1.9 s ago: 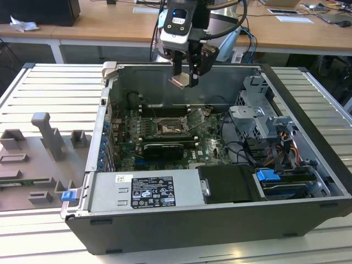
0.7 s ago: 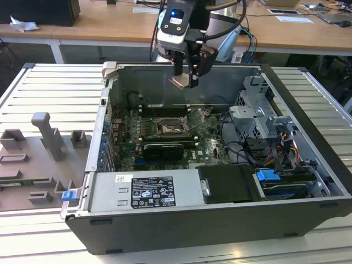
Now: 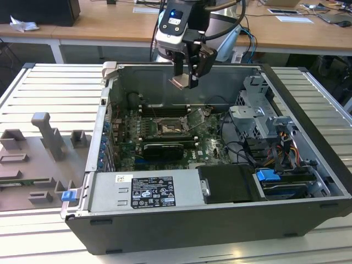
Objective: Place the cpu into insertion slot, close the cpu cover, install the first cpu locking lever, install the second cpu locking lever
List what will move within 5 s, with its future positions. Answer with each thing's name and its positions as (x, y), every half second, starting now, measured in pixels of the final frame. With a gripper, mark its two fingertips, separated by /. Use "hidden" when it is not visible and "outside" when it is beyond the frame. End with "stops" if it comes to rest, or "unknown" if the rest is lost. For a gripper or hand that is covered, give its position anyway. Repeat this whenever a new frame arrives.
silver square CPU: (181, 81) (181, 81) (181, 82) (181, 82) (181, 83) (181, 84) (181, 84) (181, 85) (181, 86) (181, 87) (181, 90)
gripper: (192, 88)/(179, 78) (192, 88)/(179, 78) (191, 89)/(180, 79) (191, 90)/(181, 80) (191, 91)/(181, 80) (191, 92)/(182, 81) (190, 92)/(182, 81) (190, 93)/(183, 82) (190, 94)/(183, 82) (189, 96)/(184, 84) (189, 98)/(184, 87)

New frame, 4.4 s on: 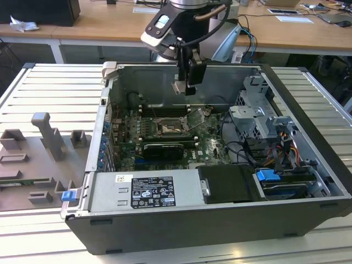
silver square CPU: (181, 87) (181, 89) (181, 92) (181, 94) (181, 96) (181, 97) (180, 99) (180, 100) (180, 101) stops
gripper: (189, 95)/(184, 84) (189, 98)/(184, 86) (188, 101)/(184, 89) (188, 103)/(184, 91) (188, 104)/(184, 92) (187, 106)/(183, 94) (187, 108)/(183, 96) (186, 109)/(183, 97) stops

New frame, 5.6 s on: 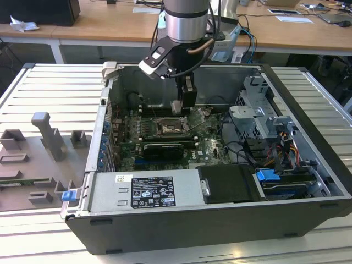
silver square CPU: (179, 107) (178, 109) (178, 111) (177, 111) (177, 112) (177, 112) (177, 114) (176, 116) (175, 118) (175, 120) (174, 122)
gripper: (185, 115)/(182, 103) (184, 118)/(181, 106) (183, 120)/(181, 108) (183, 120)/(180, 108) (183, 120)/(180, 108) (183, 120)/(180, 109) (182, 122)/(180, 110) (182, 125)/(179, 113) (181, 127)/(179, 115) (180, 129)/(179, 117) (180, 130)/(178, 118)

